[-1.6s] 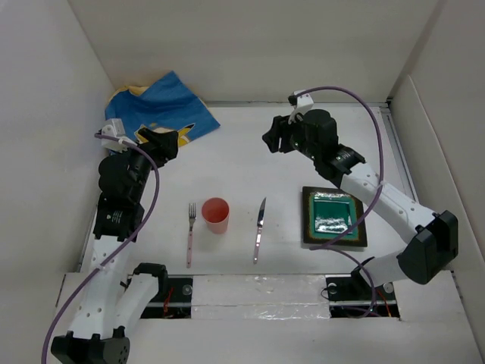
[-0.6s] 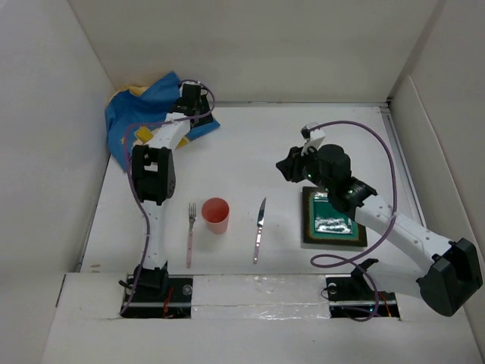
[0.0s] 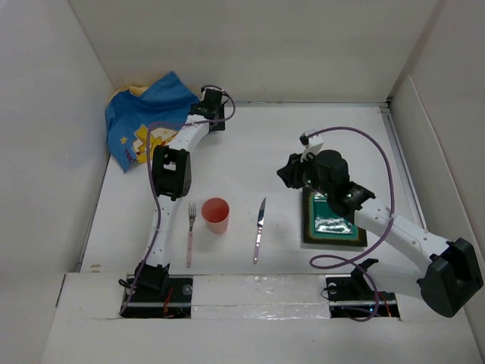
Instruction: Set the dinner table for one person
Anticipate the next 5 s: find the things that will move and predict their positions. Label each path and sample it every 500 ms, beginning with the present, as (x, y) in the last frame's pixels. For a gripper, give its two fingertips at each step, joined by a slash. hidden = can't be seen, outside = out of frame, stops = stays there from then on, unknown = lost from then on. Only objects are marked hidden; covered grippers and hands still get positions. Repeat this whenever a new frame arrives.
blue Pikachu placemat: (155, 120) (155, 120) (155, 120) (164, 123) (192, 134) (206, 139) (206, 139) (206, 139) (206, 139) (206, 139) (212, 135)
robot's left gripper: (201, 128)/(217, 127) (212, 122)/(224, 122) (217, 127)/(224, 126) (222, 126)/(223, 126) (273, 144)/(275, 145) (250, 126)/(265, 124) (165, 173)/(172, 161) (158, 206)/(162, 196) (162, 195)/(166, 185) (165, 189)/(166, 185) (165, 185)/(166, 183)
robot's right gripper: (277, 171)/(282, 169) (277, 169)/(282, 167) (277, 164)/(283, 162) (273, 168)/(278, 166) (292, 162)/(292, 162) (300, 162)/(307, 164) (282, 157)/(290, 159) (282, 152)/(290, 155) (276, 150)/(284, 153) (277, 149)/(282, 151) (279, 150)/(279, 150)

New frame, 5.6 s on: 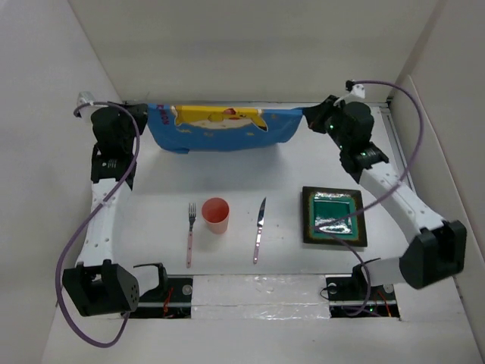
blue Pikachu placemat: (224, 127) (246, 135) (246, 103) (246, 102) (247, 139) (249, 144) (251, 146) stops
square green plate: (334, 216) (334, 216) (334, 216) (334, 216) (334, 216) (334, 216) (334, 216) (331, 216) (323, 216) (316, 215) (309, 215)
robot's left gripper: (143, 105)/(144, 104) (147, 78)/(148, 76) (161, 55)/(162, 53) (174, 109)/(175, 107) (186, 170)/(187, 169) (188, 180)/(188, 179) (184, 182)/(188, 175) (178, 152)/(183, 146) (184, 158)/(192, 158) stops
robot's right gripper: (305, 109)/(305, 109) (338, 81)/(338, 81) (317, 67)/(317, 67) (316, 110)/(316, 110) (311, 162)/(311, 162) (314, 174)/(314, 174) (317, 169)/(322, 172) (352, 173)/(365, 185) (351, 199)/(365, 216) (341, 202)/(350, 210) (325, 211)/(334, 217)

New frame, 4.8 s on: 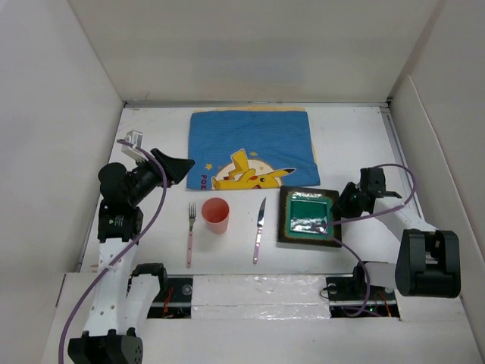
square green plate: (309, 216) (309, 214) (308, 211) (308, 204) (304, 178) (266, 138) (249, 139) (247, 143) (246, 145) stops
robot's right gripper: (330, 210)/(336, 214) (325, 212)/(329, 215) (329, 214)/(331, 215) (335, 202)/(335, 202) (334, 175)/(334, 175) (295, 128)/(295, 128) (273, 133)/(273, 133) (268, 142)/(268, 142) (266, 139)/(269, 144) (273, 128)/(280, 135) (251, 163)/(251, 163)

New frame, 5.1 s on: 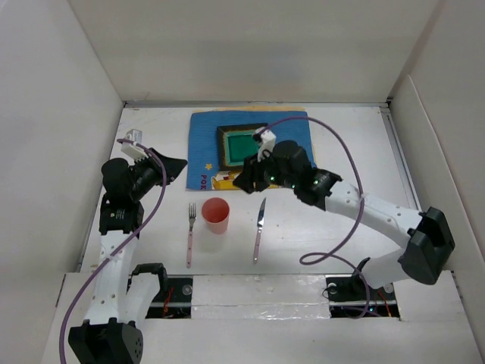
pink cup: (215, 215) (216, 209) (252, 149) (292, 101) (292, 117) stops
pink-handled knife: (259, 230) (259, 230) (259, 230) (259, 230) (259, 230) (259, 230) (259, 230) (259, 230) (258, 229) (257, 223) (272, 196)
robot's right gripper: (234, 181)/(242, 176) (222, 200)/(226, 197) (263, 121)/(263, 121) (305, 105)/(305, 105) (304, 111)/(304, 111) (307, 109)/(307, 109) (298, 106)/(311, 108) (285, 147)/(285, 147) (257, 243)/(271, 238) (258, 237)/(258, 237) (279, 193)/(279, 193)

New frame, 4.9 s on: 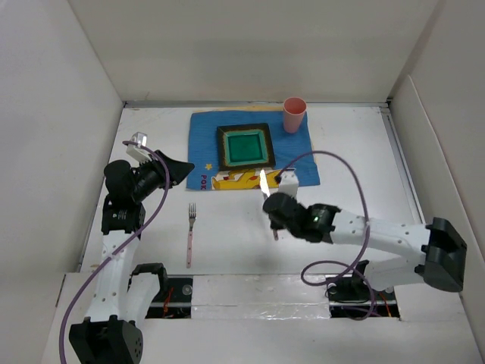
pink-handled knife: (269, 205) (282, 164) (283, 156) stops
pink-handled fork: (190, 234) (190, 234) (190, 234) (190, 234) (190, 234) (190, 234) (184, 235) (197, 209) (202, 163) (206, 158) (207, 157)
robot's left gripper: (187, 165)/(193, 164) (186, 165)/(192, 164) (188, 166)/(193, 164) (188, 166)/(193, 164) (188, 166)/(193, 164) (175, 153)/(179, 152) (147, 139)/(154, 137) (161, 160)/(168, 157) (172, 173)/(179, 171) stops
robot's right gripper: (272, 215)/(272, 215) (284, 172)/(284, 172) (285, 160)/(285, 160) (283, 159)/(285, 159) (280, 153)/(280, 153) (190, 249)/(196, 244) (190, 243)/(191, 242) (204, 207)/(204, 207) (206, 164)/(207, 164) stops

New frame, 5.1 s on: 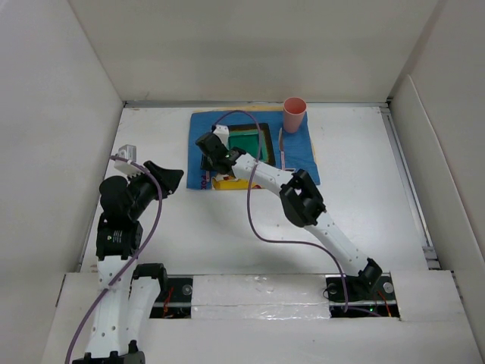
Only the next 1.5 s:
robot's right gripper: (206, 164)/(211, 164) (199, 141)/(221, 141) (336, 158)/(357, 163) (352, 178)/(374, 189)

